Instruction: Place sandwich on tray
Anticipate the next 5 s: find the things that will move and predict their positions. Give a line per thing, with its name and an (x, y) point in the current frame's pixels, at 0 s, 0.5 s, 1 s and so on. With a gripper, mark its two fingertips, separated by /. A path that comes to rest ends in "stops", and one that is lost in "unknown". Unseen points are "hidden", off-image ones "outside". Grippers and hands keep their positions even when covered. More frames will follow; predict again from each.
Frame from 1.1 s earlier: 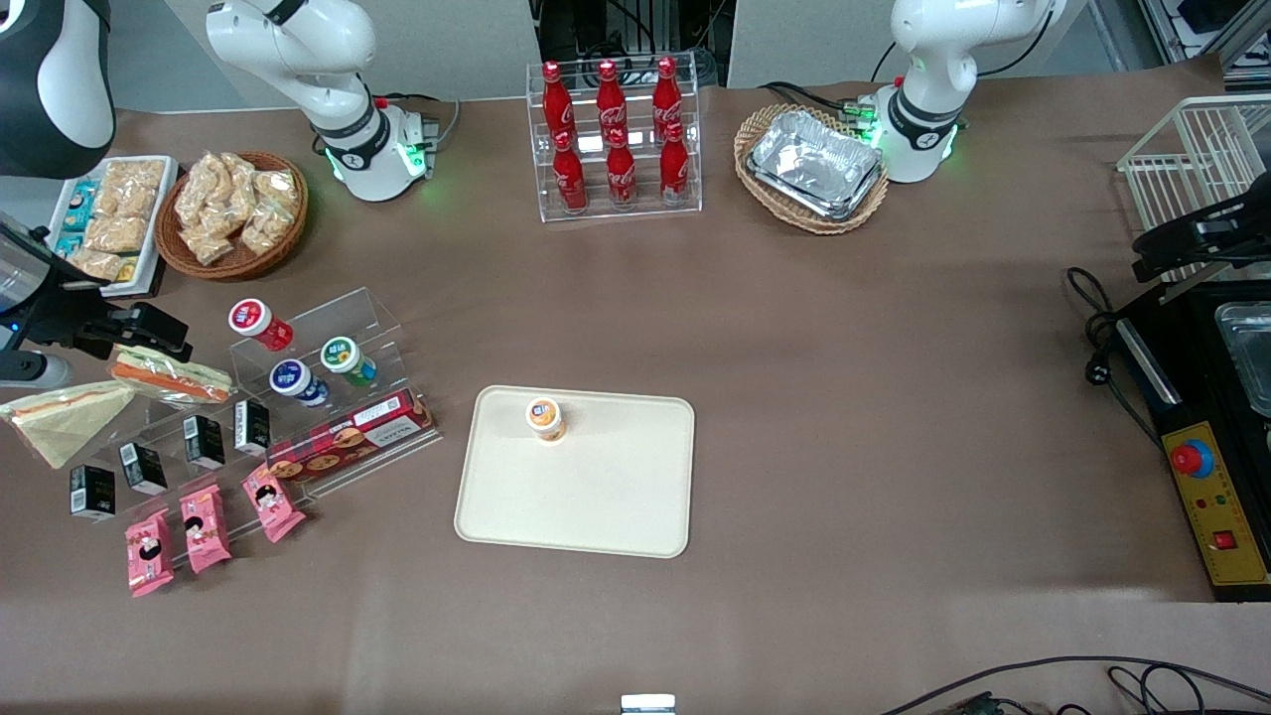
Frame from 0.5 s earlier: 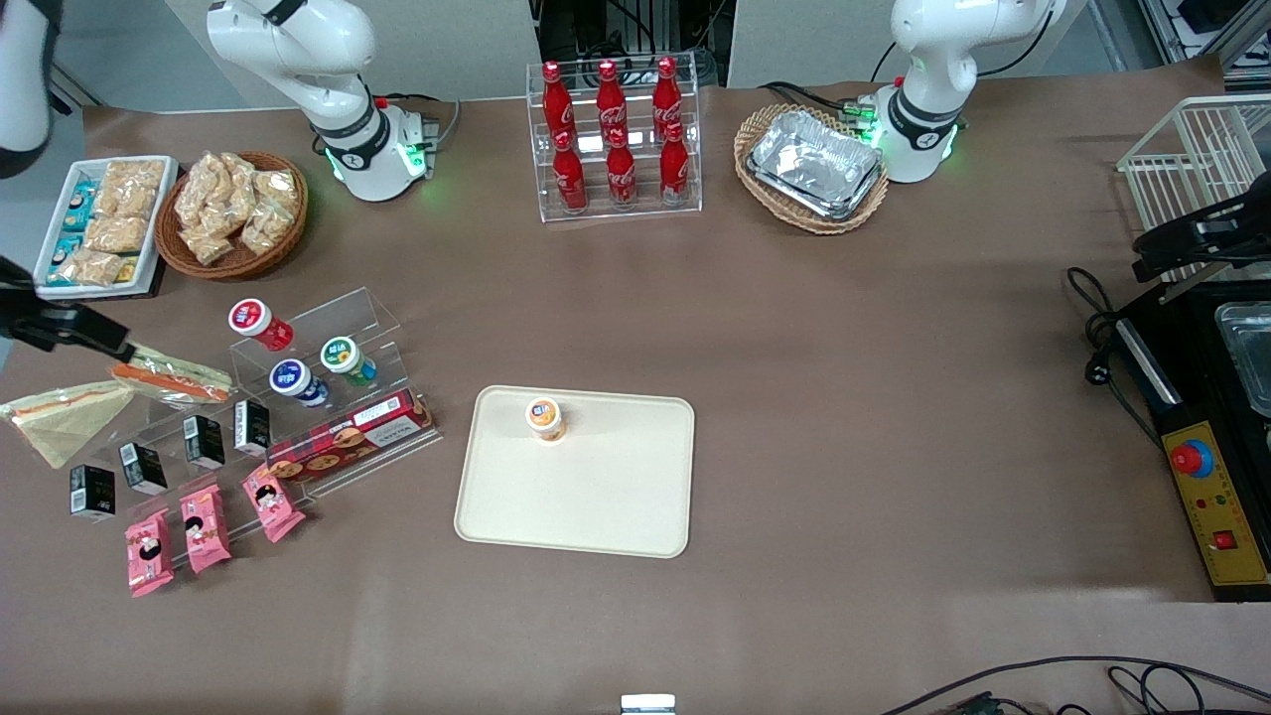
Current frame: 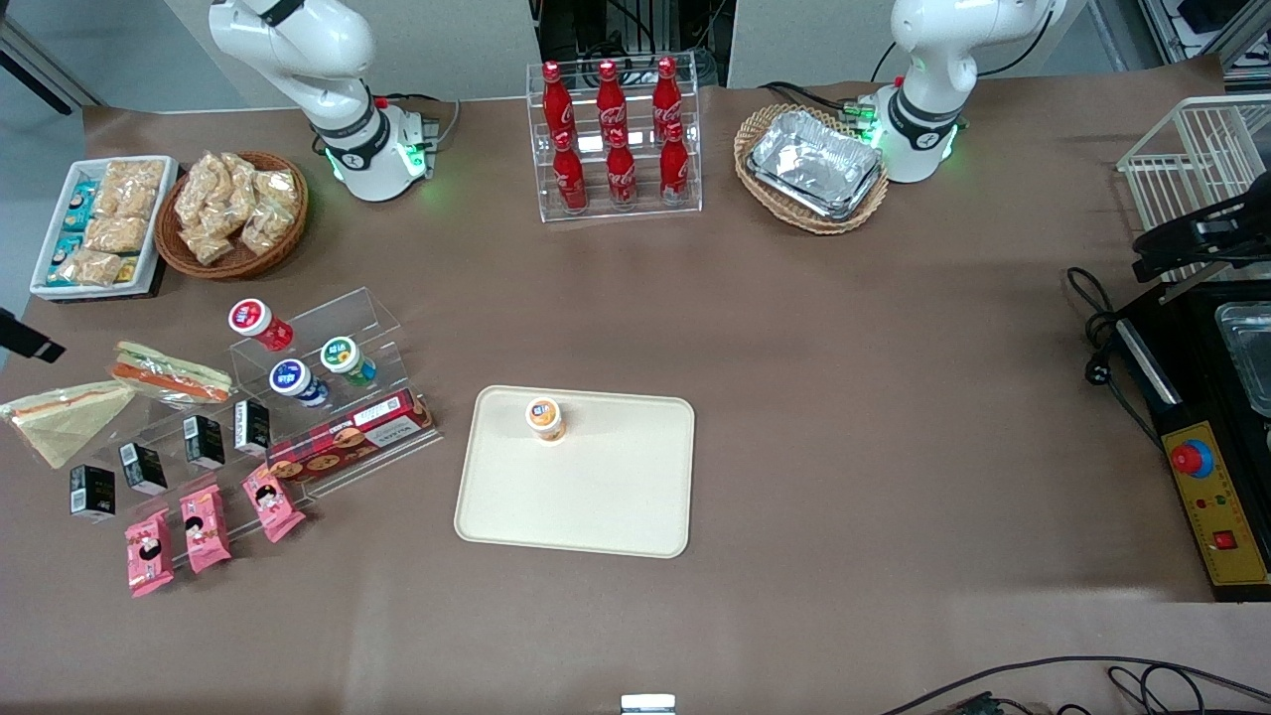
wrapped triangular sandwich: (67, 419) (67, 419) (67, 419) (67, 419) (67, 419) (63, 419) (34, 413) (13, 375) (97, 384) (227, 383) (352, 411)
black gripper: (56, 360)/(62, 346) outside (24, 409)/(8, 395) (49, 420)/(29, 387) (74, 428)/(51, 384) (75, 422)/(58, 401) (44, 417)/(32, 399) outside (94, 382)/(85, 364) (221, 384)/(214, 363) (344, 416)/(344, 393)

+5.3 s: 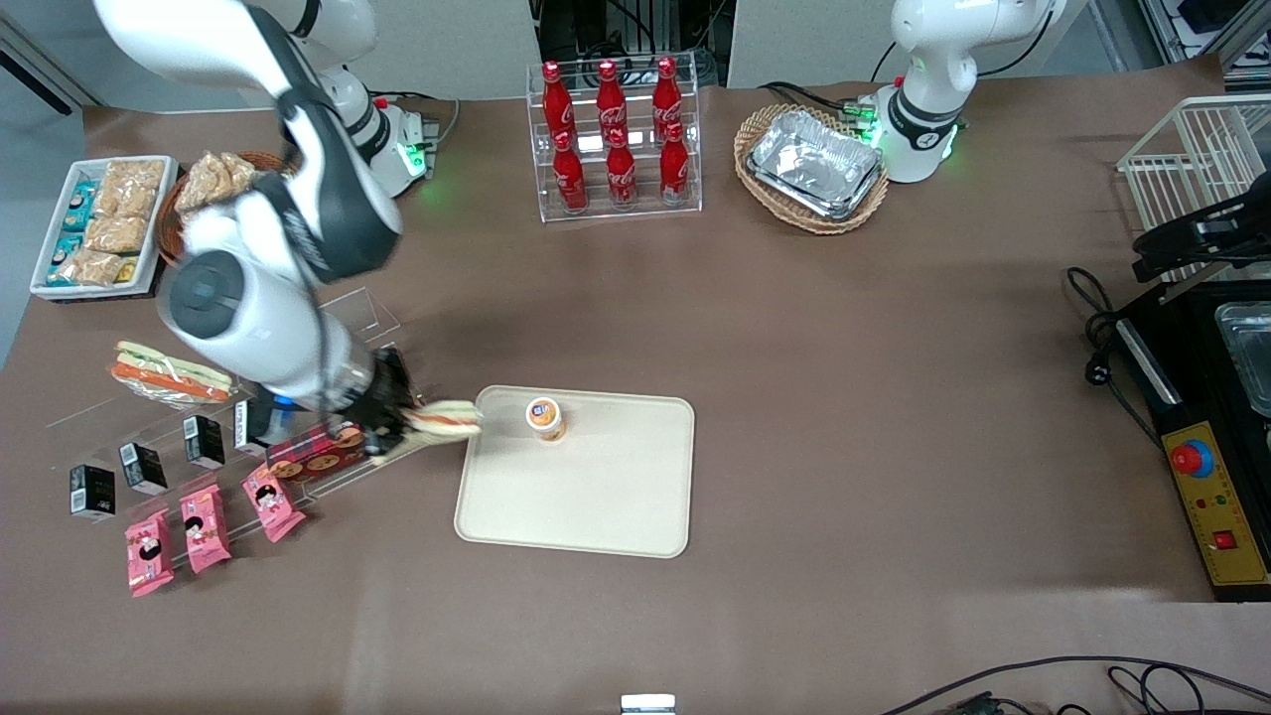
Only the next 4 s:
wrapped triangular sandwich: (421, 427) (485, 464) (549, 501) (555, 515) (544, 522) stops
black gripper: (411, 433)/(415, 409) (473, 472)/(478, 449) (534, 510)/(542, 488) (538, 526)/(546, 503) (519, 545)/(537, 495) (488, 535)/(511, 475) (410, 510)/(425, 471) (309, 481)/(317, 461) (218, 455)/(226, 435)

